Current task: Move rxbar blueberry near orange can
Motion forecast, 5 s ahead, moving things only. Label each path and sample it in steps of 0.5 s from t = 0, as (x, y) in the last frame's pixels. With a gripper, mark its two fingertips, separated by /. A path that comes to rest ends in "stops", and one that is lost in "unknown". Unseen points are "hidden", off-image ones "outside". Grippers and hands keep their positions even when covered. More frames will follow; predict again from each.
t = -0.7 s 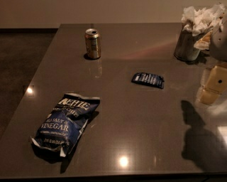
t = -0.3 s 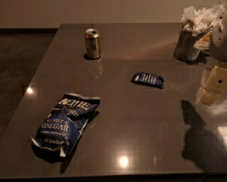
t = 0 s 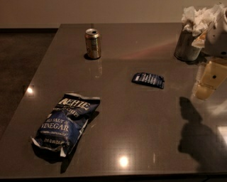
blue rxbar blueberry bar: (148, 80) (148, 80) (148, 80) (148, 80) (148, 80) (148, 80) (146, 78) (142, 74) (135, 67) (129, 61) (124, 58)
robot gripper: (199, 98)/(193, 45) (182, 91)/(181, 45) (171, 90)/(171, 50) (163, 92)/(164, 56) (158, 92)/(159, 60) (154, 89)/(155, 68) (151, 85)/(152, 71) (147, 80)/(148, 68) (140, 72)/(141, 61) (133, 66)/(135, 55) (126, 63)/(128, 53)

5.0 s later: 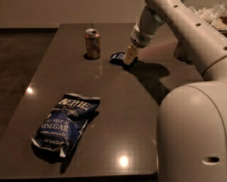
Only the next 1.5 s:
blue rxbar blueberry bar: (124, 58) (117, 58) (114, 59) (112, 59)
robot gripper: (126, 63)/(128, 53) (120, 63)/(122, 53) (117, 63)/(119, 53) (115, 64)/(117, 54)

